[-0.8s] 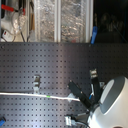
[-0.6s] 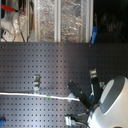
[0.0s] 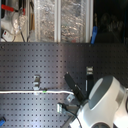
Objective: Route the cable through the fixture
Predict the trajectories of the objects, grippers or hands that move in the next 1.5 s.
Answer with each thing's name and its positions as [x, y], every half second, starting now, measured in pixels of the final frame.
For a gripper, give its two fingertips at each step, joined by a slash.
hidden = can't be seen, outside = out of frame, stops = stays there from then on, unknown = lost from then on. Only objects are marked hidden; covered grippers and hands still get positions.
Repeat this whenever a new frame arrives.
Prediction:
white cable with green marker: [41, 92] [40, 91] [39, 91] [37, 90]
robot's right gripper: [83, 100]/[83, 99] [80, 97]/[80, 96] [76, 94]/[77, 93] [74, 92]/[75, 91]

